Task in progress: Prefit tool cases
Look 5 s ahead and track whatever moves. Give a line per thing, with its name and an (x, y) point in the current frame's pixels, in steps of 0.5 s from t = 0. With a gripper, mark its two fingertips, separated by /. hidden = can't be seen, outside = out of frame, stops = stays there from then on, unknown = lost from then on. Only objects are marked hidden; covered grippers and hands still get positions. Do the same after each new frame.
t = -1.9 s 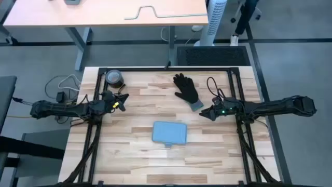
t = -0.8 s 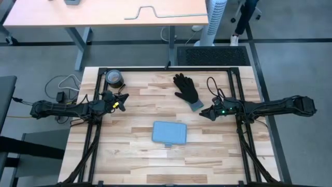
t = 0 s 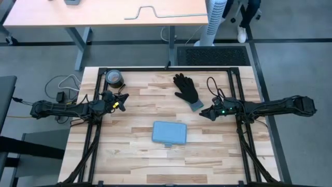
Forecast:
blue plastic tool case: (169, 133) (169, 133) (169, 133) (169, 133) (169, 133) (169, 133) (169, 133) (169, 133) (167, 132) (165, 125) (165, 124)
left gripper: (129, 95)/(128, 94) (129, 94)/(128, 93) (131, 98)/(130, 97) (133, 103)/(133, 102) (134, 103)/(133, 102) (135, 102)/(135, 101) (137, 102)/(137, 100) (145, 104)/(144, 102) (145, 106)/(145, 105) (146, 106)/(145, 105) (144, 119)/(144, 117)
right gripper: (199, 115)/(199, 113) (199, 110)/(199, 109) (199, 106)/(199, 105) (199, 103)/(199, 102) (199, 100)/(199, 99) (199, 98)/(199, 96) (197, 101)/(197, 99) (184, 125)/(184, 124) (178, 135)/(178, 133) (176, 126)/(175, 124) (182, 127)/(182, 126)

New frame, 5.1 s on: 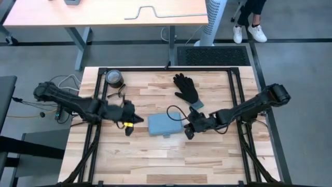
blue plastic tool case: (165, 124) (165, 125) (167, 128) (168, 131) (165, 132) (163, 128) (163, 125) (165, 124) (164, 124) (163, 124) (158, 124)
left gripper: (144, 121)/(144, 119) (144, 120)/(144, 118) (148, 125)/(148, 123) (150, 130)/(151, 128) (149, 138)/(150, 136) (149, 138)/(150, 137) (151, 136)/(152, 134) (153, 137)/(154, 135) (151, 138)/(152, 137) (144, 132)/(145, 131) (138, 128)/(139, 126)
right gripper: (184, 128)/(183, 126) (181, 134)/(180, 132) (178, 135)/(178, 133) (176, 136)/(176, 134) (174, 138)/(174, 136) (169, 132)/(169, 131) (164, 126)/(164, 125) (161, 127)/(160, 125) (158, 127)/(158, 126) stops

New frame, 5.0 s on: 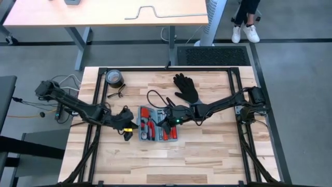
blue plastic tool case: (158, 124) (164, 126) (167, 126) (167, 126) (166, 127) (166, 129) (165, 129) (164, 130) (164, 133) stops
red tape measure: (145, 113) (148, 117) (150, 119) (150, 119) (154, 115) (168, 111) (169, 112) (169, 113) (172, 117) stops
red-handled pliers: (150, 128) (158, 130) (161, 131) (161, 131) (160, 128) (159, 123) (159, 123) (157, 124) (159, 126) stops
left gripper: (138, 128)/(139, 126) (142, 130)/(142, 129) (149, 132)/(149, 131) (158, 142)/(158, 140) (155, 138)/(155, 136) (153, 125)/(152, 123) (149, 134)/(148, 132) (149, 143)/(149, 141) (148, 144)/(149, 142) (148, 137)/(148, 135) (149, 131)/(148, 129)
right gripper: (157, 126)/(156, 124) (165, 120)/(164, 118) (172, 115)/(171, 113) (177, 112)/(176, 111) (181, 117)/(180, 115) (180, 128)/(179, 126) (182, 128)/(181, 126) (183, 134)/(182, 132) (181, 139)/(180, 137) (176, 133)/(172, 128) (173, 128)/(170, 121)

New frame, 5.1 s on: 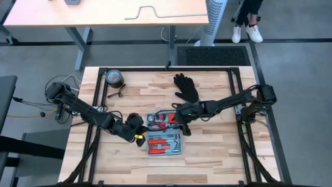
red tape measure: (173, 118) hidden hidden hidden (172, 113) (178, 106) (177, 103) (176, 101) stops
black glove with grey cuff: (188, 92) (188, 92) (188, 92) (188, 92) (188, 92) (188, 92) (188, 92) (188, 92) (195, 89) (201, 87) (203, 86)
right gripper: (173, 127)/(171, 120) (172, 124)/(171, 115) (171, 125)/(170, 117) (171, 121)/(170, 113) (171, 116)/(170, 109) (177, 109)/(176, 103) (178, 104)/(176, 98) (183, 96)/(180, 91) (189, 91)/(187, 87) (192, 90)/(190, 88) (189, 99)/(188, 96)

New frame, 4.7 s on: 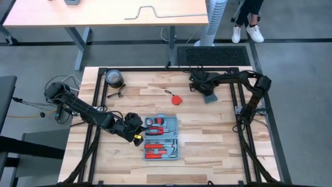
blue plastic tool case: (161, 138) (161, 138) (161, 138) (161, 138) (161, 138) (162, 138) (162, 138) (162, 138) (171, 140) (171, 144) (171, 144)
red-handled pliers: (158, 131) (158, 131) (158, 131) (158, 131) (159, 131) (159, 131) (159, 131) (159, 131) (167, 132) (170, 135) (170, 134)
left gripper: (147, 129)/(146, 128) (147, 127)/(147, 125) (147, 125)/(148, 122) (151, 129)/(153, 124) (157, 132)/(159, 127) (159, 132)/(161, 128) (148, 136)/(149, 133) (145, 140)/(145, 138) (154, 144)/(155, 142) (156, 141)/(157, 139) (157, 141)/(158, 139)
right gripper: (193, 89)/(191, 87) (187, 105)/(185, 103) (180, 121)/(179, 118) (176, 129)/(175, 127) (175, 131)/(174, 129) (175, 131)/(174, 127) (175, 129)/(173, 125) (173, 130)/(172, 126) (174, 130)/(172, 126) (176, 135)/(174, 129) (176, 135)/(175, 129)

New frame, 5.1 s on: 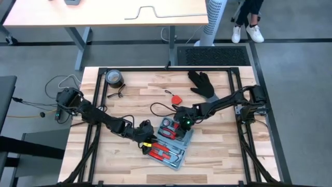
red-handled pliers: (170, 134) (172, 136) (174, 137) (174, 137) (174, 138) (173, 140) (173, 142) (174, 141) (172, 140) stops
left gripper: (157, 141)/(158, 139) (161, 145)/(162, 143) (168, 149)/(169, 146) (168, 148)/(169, 146) (168, 148)/(169, 146) (168, 147)/(169, 145) (169, 145)/(170, 143) (169, 144)/(170, 142) (168, 143)/(169, 141) stops
right gripper: (176, 135)/(175, 129) (177, 138)/(175, 132) (178, 139)/(176, 133) (178, 139)/(176, 135) (178, 140)/(176, 136) (176, 138)/(174, 135) (175, 135)/(173, 131) (180, 133)/(178, 128) (179, 136)/(177, 131) (176, 139)/(173, 133) (174, 138)/(172, 133)

